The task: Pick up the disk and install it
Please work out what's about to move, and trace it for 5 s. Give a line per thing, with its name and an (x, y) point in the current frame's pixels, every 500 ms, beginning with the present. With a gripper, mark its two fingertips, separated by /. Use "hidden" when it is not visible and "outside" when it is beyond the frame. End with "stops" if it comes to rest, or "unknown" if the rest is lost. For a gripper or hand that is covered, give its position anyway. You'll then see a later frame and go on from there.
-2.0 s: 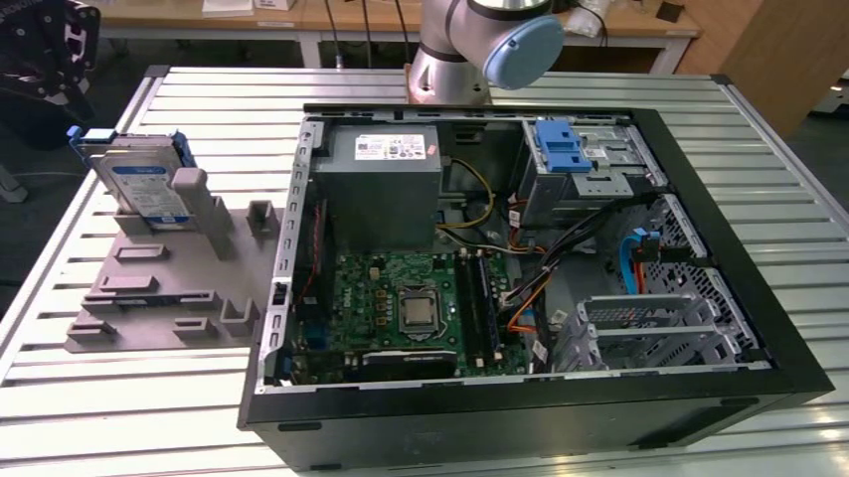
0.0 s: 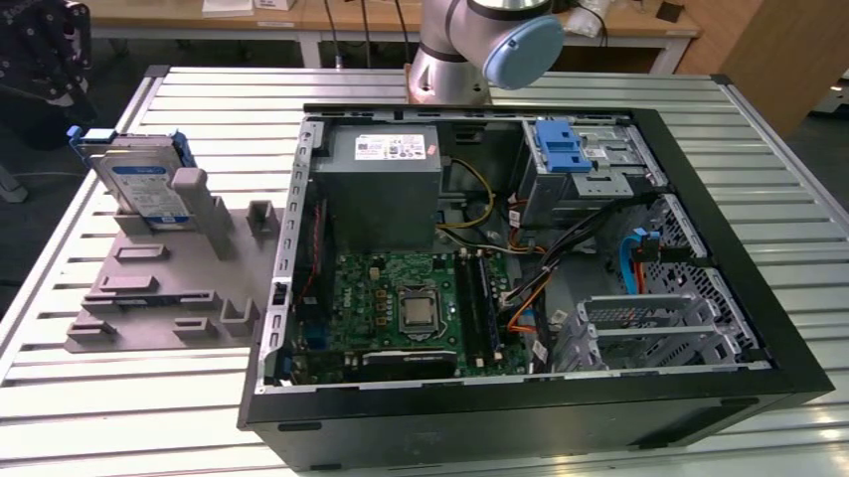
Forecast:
gripper: (77, 125)/(77, 126) (77, 125)/(77, 126) (80, 124)/(75, 129) (86, 116)/(68, 135) (92, 114)/(65, 144) (95, 120)/(70, 150) (99, 126)/(74, 156) (99, 126)/(75, 157) (99, 128)/(76, 158) (101, 130)/(79, 160) (104, 134)/(82, 164)

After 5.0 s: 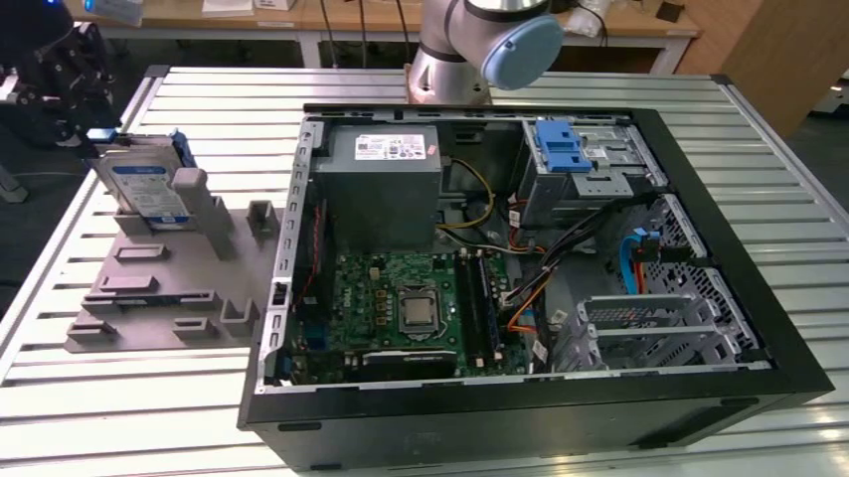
gripper: (104, 134)/(82, 164) (107, 140)/(87, 169) (107, 143)/(89, 168) (107, 144)/(91, 169) (111, 150)/(94, 174) (112, 152)/(96, 177) stops

